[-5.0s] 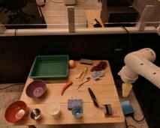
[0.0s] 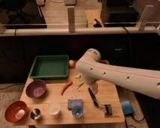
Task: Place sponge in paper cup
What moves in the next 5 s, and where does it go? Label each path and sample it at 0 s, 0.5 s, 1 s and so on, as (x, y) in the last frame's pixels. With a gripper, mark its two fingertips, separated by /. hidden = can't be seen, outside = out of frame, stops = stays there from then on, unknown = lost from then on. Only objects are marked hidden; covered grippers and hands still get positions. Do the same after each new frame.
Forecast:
robot's right gripper: (95, 92)/(82, 78) (93, 93)/(80, 79) (92, 93)/(78, 80) (90, 94)/(75, 82) (87, 94)/(72, 83) (85, 95)/(70, 84) (84, 97)/(69, 86) (83, 99)/(67, 89) (81, 101)/(65, 91) (80, 103)/(65, 93) (80, 104)/(64, 94)

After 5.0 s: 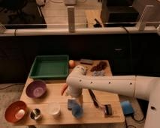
robot's right gripper: (80, 104)/(64, 94) (80, 105)/(65, 96) (79, 106)/(64, 97) (79, 106)/(64, 97) (79, 106)/(65, 98) (76, 104)/(68, 99) (73, 102)/(72, 101) (73, 101)/(72, 100) (72, 100)/(71, 100) stops

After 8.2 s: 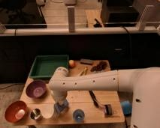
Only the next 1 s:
white paper cup: (48, 111) (48, 113) (53, 112)
robot's right gripper: (58, 102)/(57, 102) (58, 102)/(57, 101) (61, 100)/(59, 100)

